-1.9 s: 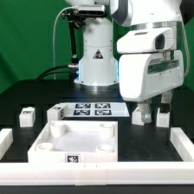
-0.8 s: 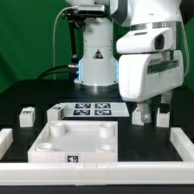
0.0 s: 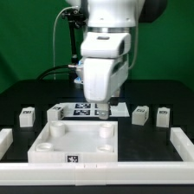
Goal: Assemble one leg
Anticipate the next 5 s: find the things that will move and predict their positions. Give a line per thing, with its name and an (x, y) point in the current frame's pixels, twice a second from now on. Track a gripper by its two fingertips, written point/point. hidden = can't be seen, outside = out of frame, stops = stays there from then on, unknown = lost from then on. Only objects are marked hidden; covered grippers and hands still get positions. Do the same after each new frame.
white square tabletop: (75, 142) (75, 142) (75, 142) (75, 142) (74, 141) (74, 141) (113, 143) (135, 146) (142, 148) stops
gripper: (106, 117)/(113, 106) (101, 118)/(107, 108) (81, 132)/(85, 120) (80, 133)/(84, 122) (82, 128)/(82, 127) (82, 128)/(82, 127) (104, 129)/(104, 128) (133, 134)/(133, 133) (134, 139)/(131, 129) (134, 141)/(130, 127) (128, 131)/(126, 119)

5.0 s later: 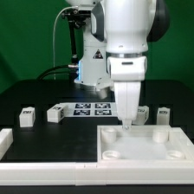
white table leg with tags: (163, 117) (163, 117) (163, 117) (163, 117) (163, 117) (163, 117) (163, 117) (163, 117) (163, 117) (157, 116) (157, 113)
white table leg with tags: (141, 115) (141, 115) (141, 115) (141, 115) (141, 115) (141, 115) (141, 115) (141, 115) (133, 114) stops
gripper: (128, 131)/(126, 119) (125, 122)/(129, 112) (113, 119)/(136, 113) (134, 113)/(161, 112) (142, 111)/(168, 112) (140, 108)/(166, 108) (150, 105)/(176, 107) (156, 111)/(182, 113) (146, 116)/(171, 118) (153, 117)/(164, 117) (153, 117)/(164, 117)

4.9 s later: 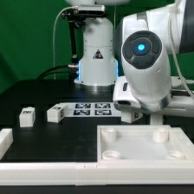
white table leg with tags: (157, 116) (157, 101) (159, 95) (155, 84) (154, 87) (176, 106) (175, 110) (178, 115) (179, 121) (177, 126) (179, 129)
gripper: (153, 117)/(164, 117) (153, 104)/(164, 105) (156, 99)/(168, 99) (150, 90)/(163, 89) (147, 90)/(161, 89) (167, 111)/(182, 108) (169, 112)/(184, 110) (172, 123)/(188, 121) (168, 128)/(184, 126) (167, 132)/(183, 130) (170, 133)/(186, 131)

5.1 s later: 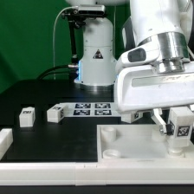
white square tabletop: (142, 147) (138, 145) (138, 146) (138, 146) (138, 146) (138, 146) (138, 146) (139, 146) (140, 146) (141, 147) (142, 148)
white table leg with tags: (180, 130) (175, 133) (176, 134) (176, 134) (176, 134) (176, 134) (176, 134) (176, 134) (177, 134) (177, 135) (178, 135)
gripper: (171, 134)/(187, 132) (166, 137)/(182, 136) (160, 138)/(187, 135) (156, 139)/(191, 135) (154, 138)/(189, 135) (158, 128)/(192, 122) (160, 129)/outside (170, 128)/(188, 124) (170, 128)/(187, 124) (169, 125)/(186, 127) (171, 123)/(180, 129)

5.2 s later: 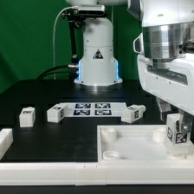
gripper: (170, 123)/(182, 130) (167, 123)/outside (159, 130)/outside (166, 131)/(190, 127) (169, 130)/(186, 128) (168, 127)/(184, 130) (172, 125)/(181, 131) (164, 123)/(192, 133) (157, 125)/outside (162, 129)/outside (171, 128)/(188, 126)

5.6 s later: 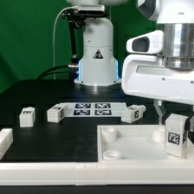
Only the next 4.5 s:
white square tabletop: (142, 148) (142, 148) (142, 148) (142, 148) (141, 148) (138, 148) (140, 148) (142, 148) stops
gripper: (169, 125)/(187, 128) (169, 124)/(182, 129) (160, 123)/(192, 131) (155, 128)/(192, 128) (157, 129)/(192, 125) (167, 128)/(183, 126) (168, 126)/(186, 128) (172, 125)/(186, 130) (173, 125)/(184, 131) (160, 124)/outside

